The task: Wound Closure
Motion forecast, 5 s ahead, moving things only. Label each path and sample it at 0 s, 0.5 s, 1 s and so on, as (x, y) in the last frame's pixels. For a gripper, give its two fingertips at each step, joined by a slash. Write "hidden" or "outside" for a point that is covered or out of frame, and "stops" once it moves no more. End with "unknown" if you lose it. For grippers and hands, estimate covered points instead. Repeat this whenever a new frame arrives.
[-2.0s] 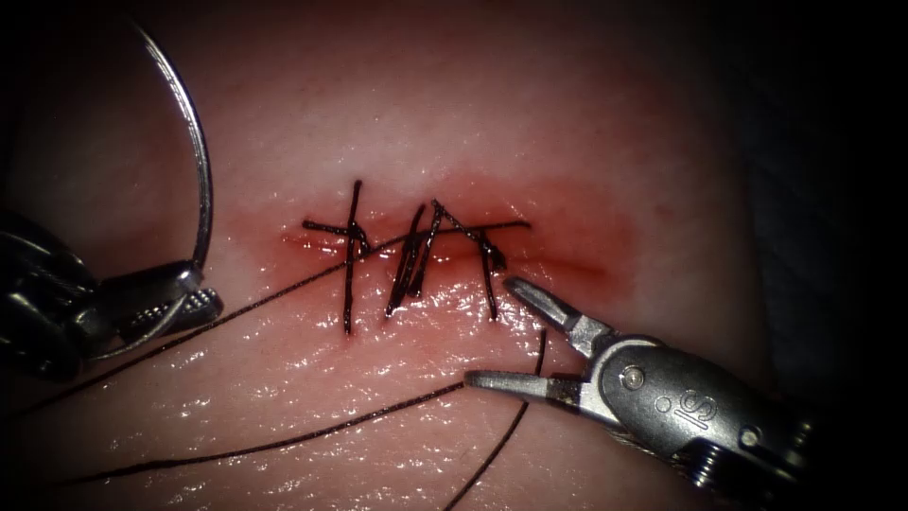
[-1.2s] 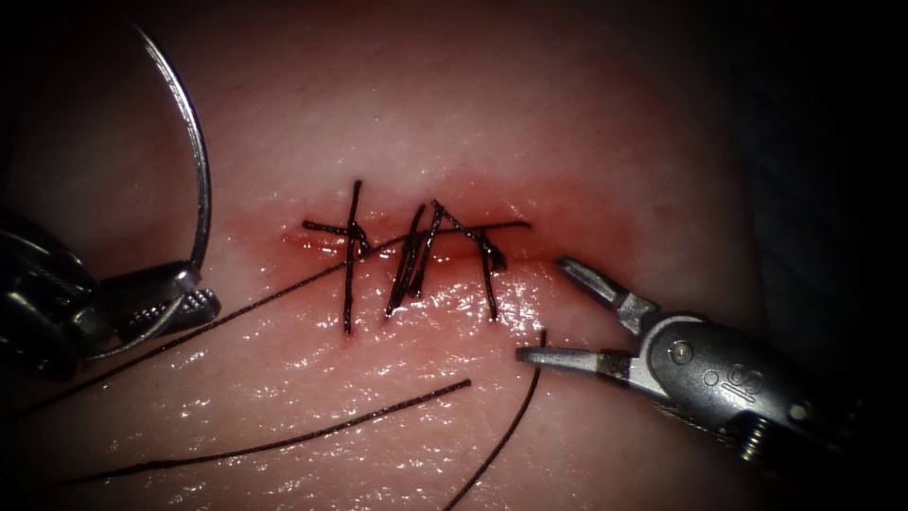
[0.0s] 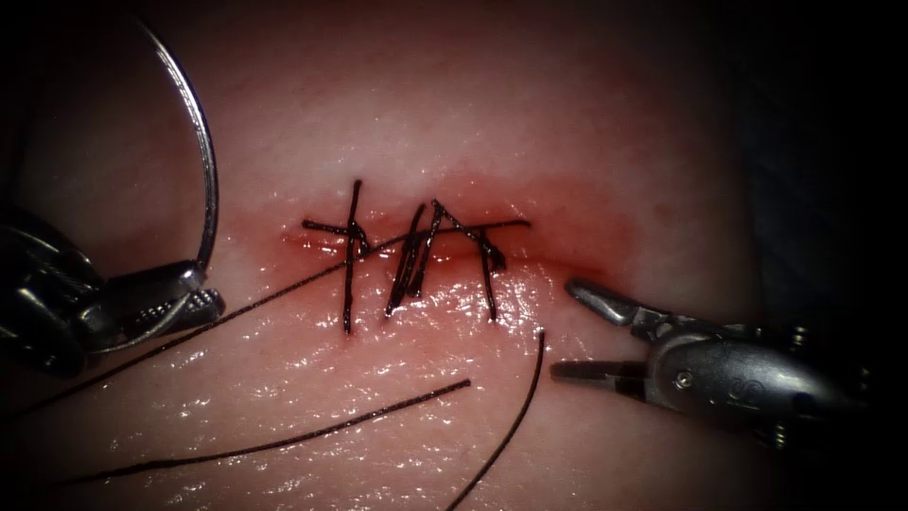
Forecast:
black suture thread: (306, 355) (306, 355) (305, 356) (294, 358) (284, 355) (281, 351) (288, 345) stops
right gripper: (569, 284)/(553, 370) (529, 285)/(514, 370) (526, 342)/(524, 355) (474, 449)/(472, 464) outside outside outside (634, 380)/(619, 490) (609, 312)/(596, 408) (586, 295)/(574, 385) (543, 294)/(533, 384)

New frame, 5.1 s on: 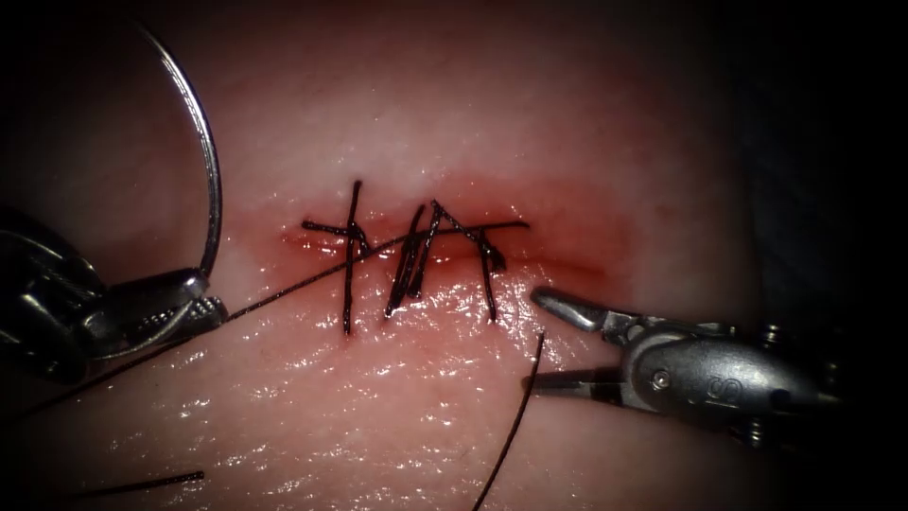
black suture thread: (288, 345) (287, 346) (311, 338) (325, 331) (326, 327) (327, 325) stops
right gripper: (533, 294)/(524, 383) (514, 339)/(512, 353) (480, 412)/(478, 427) (417, 483)/(416, 498) outside outside (502, 473)/(490, 509) (561, 377)/(548, 464) (551, 325)/(538, 419) (525, 307)/(513, 377) (510, 363)/(507, 376)

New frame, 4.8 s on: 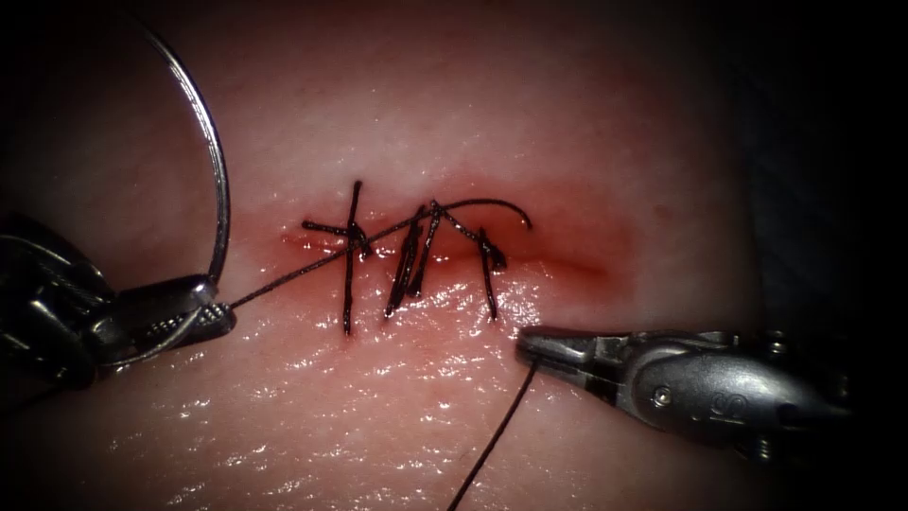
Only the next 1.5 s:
right gripper: (519, 336)/(516, 349) (495, 403)/(494, 417) outside outside

